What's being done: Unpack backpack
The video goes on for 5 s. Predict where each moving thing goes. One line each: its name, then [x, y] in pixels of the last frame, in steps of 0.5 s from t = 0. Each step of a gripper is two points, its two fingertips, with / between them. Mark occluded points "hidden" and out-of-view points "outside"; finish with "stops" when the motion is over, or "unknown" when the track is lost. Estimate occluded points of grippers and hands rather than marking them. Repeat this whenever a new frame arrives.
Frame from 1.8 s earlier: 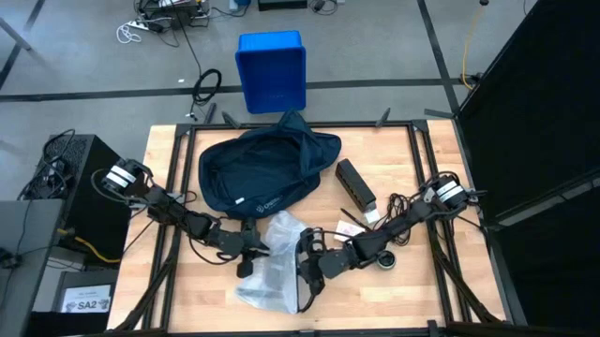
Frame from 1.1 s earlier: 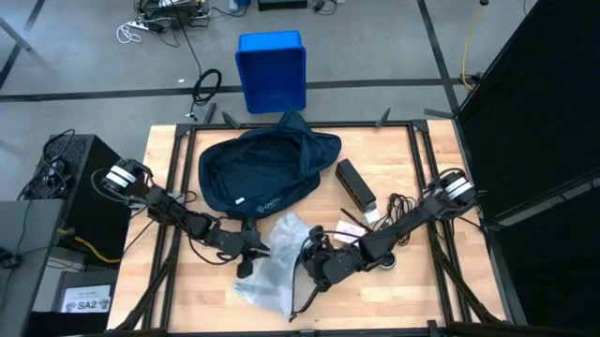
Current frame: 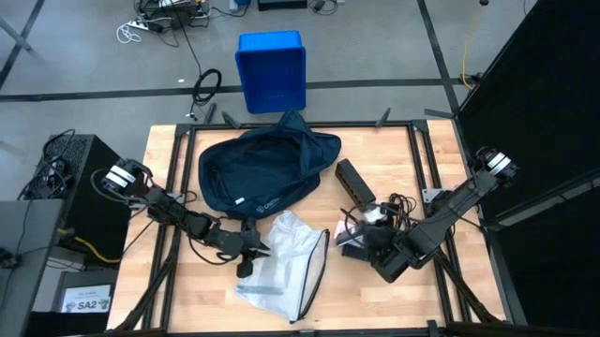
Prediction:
white mesh zipper pouch: [286, 268] [286, 268] [286, 268] [286, 268] [286, 263] [285, 261] [285, 257] [291, 252] [300, 247] stops
black wallet with white label: [363, 243] [357, 241] [352, 238] [352, 237] [355, 239] stops
gray pen: [261, 290] [261, 290] [261, 290] [261, 290] [267, 289] [268, 293] [274, 289] [282, 285] [287, 280] [291, 276] [290, 275]
robot's left gripper: [270, 251]/[269, 255] [269, 251]/[269, 255] [270, 251]/[269, 255] [273, 247]/[273, 250] [282, 248]/[281, 252] [274, 277]/[272, 281] [273, 286]/[272, 290] [282, 281]/[281, 285] [288, 269]/[288, 272] stops
robot's right gripper: [368, 229]/[369, 227] [369, 241]/[371, 225] [345, 268]/[344, 252] [318, 284]/[315, 275] [294, 257]/[294, 248] [296, 263]/[295, 252] [290, 246]/[291, 234] [302, 279]/[299, 266] [304, 282]/[301, 269] [300, 280]/[297, 266] [297, 277]/[296, 268]

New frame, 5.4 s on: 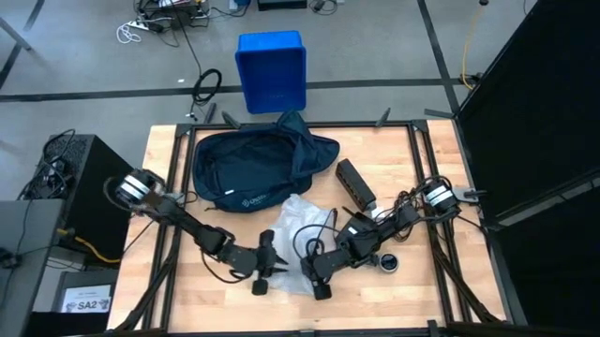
gray pen: [286, 275] [284, 275] [285, 275] [286, 274] [287, 273] [292, 272] stops
robot's left gripper: [288, 265]/[288, 269] [286, 254]/[286, 259] [277, 266]/[276, 270] [269, 267]/[267, 277] [274, 264]/[273, 275] [277, 271]/[277, 272] [283, 269]/[283, 269] [288, 266]/[288, 266] [289, 265]/[289, 265] [285, 269]/[285, 269] [285, 269]/[285, 269]
robot's right gripper: [297, 274]/[297, 274] [300, 270]/[300, 270] [298, 277]/[297, 270] [297, 278]/[294, 263] [297, 277]/[295, 265] [303, 273]/[302, 262] [304, 272]/[302, 260] [303, 270]/[302, 261] [302, 266]/[301, 261] [299, 270]/[298, 267] [301, 267]/[301, 267]

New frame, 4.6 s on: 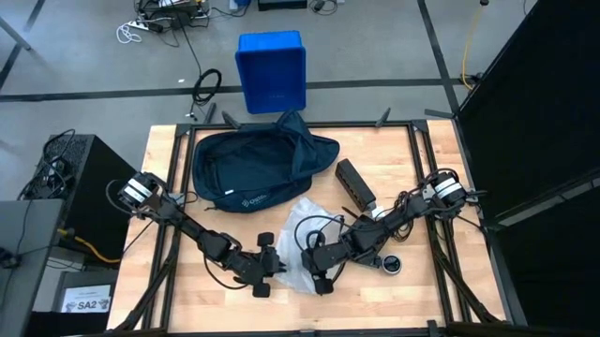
black pen: hidden hidden hidden [342, 243] hidden hidden hidden [411, 241] stops
robot's right gripper: [299, 269]/[299, 267] [302, 267]/[302, 266] [317, 256]/[317, 255] [361, 242]/[361, 242] [401, 235]/[401, 235] [402, 241]/[408, 229] [345, 256]/[346, 242] [317, 265]/[315, 255] [311, 269]/[309, 257] stops

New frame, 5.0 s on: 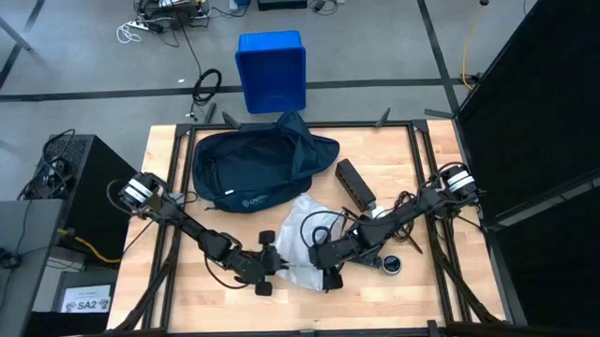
gray pen: [299, 266] [301, 264] [302, 263] [299, 265] [301, 265] [311, 261] [332, 252] [349, 244] hidden hidden hidden
robot's left gripper: [288, 265]/[288, 265] [290, 264]/[290, 264] [291, 263]/[291, 263] [283, 261]/[282, 269] [286, 245]/[286, 253] [294, 236]/[295, 244] [295, 236]/[296, 245] [295, 237]/[295, 246] [295, 240]/[295, 249] [299, 256]/[297, 265] [303, 275]/[301, 284]
robot's right gripper: [310, 270]/[308, 258] [306, 269]/[305, 262] [308, 264]/[308, 263] [311, 262]/[310, 262] [314, 262]/[314, 262] [317, 264]/[317, 263] [342, 256]/[342, 255] [378, 237]/[378, 237] [396, 230]/[397, 229] [391, 238]/[397, 224] [349, 258]/[349, 246]

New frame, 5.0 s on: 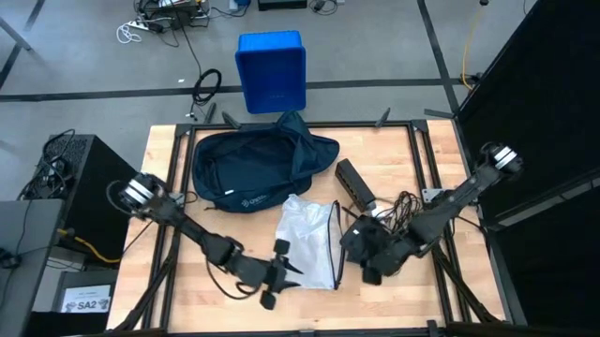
white mesh zipper pouch: [307, 243] [306, 243] [302, 239] [303, 229] [305, 221] [306, 218] [306, 216] [300, 221] [297, 226] [294, 231] [291, 235]
robot's left gripper: [303, 275]/[301, 284] [315, 284]/[313, 293] [313, 274]/[310, 290] [303, 260]/[303, 277] [299, 255]/[300, 271] [297, 247]/[298, 261] [297, 255]/[297, 255] [279, 254]/[279, 254] [255, 250]/[255, 250] [257, 267]/[257, 267] [257, 268]/[257, 268]
robot's right gripper: [349, 258]/[349, 246] [323, 276]/[322, 273] [306, 269]/[306, 266] [304, 265]/[303, 262] [313, 271]/[312, 268] [312, 273]/[311, 270] [314, 280]/[313, 278] [316, 260]/[315, 257] [319, 238]/[319, 235] stops

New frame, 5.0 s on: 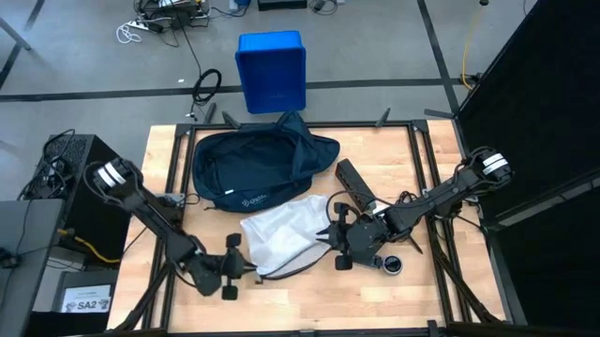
white mesh zipper pouch: [291, 235] [292, 229] [295, 227] stops
robot's left gripper: [257, 268]/[257, 268] [258, 253]/[258, 253] [260, 244]/[260, 244] stops
robot's right gripper: [317, 239]/[317, 236] [317, 239]/[317, 236] [317, 238]/[316, 236] [315, 235]/[315, 232] [315, 236]/[315, 233] [316, 239]/[316, 236] [352, 240]/[352, 237] [394, 229]/[396, 225] [394, 228]/[402, 219] [397, 224]/[400, 220] [395, 222]/[395, 222]

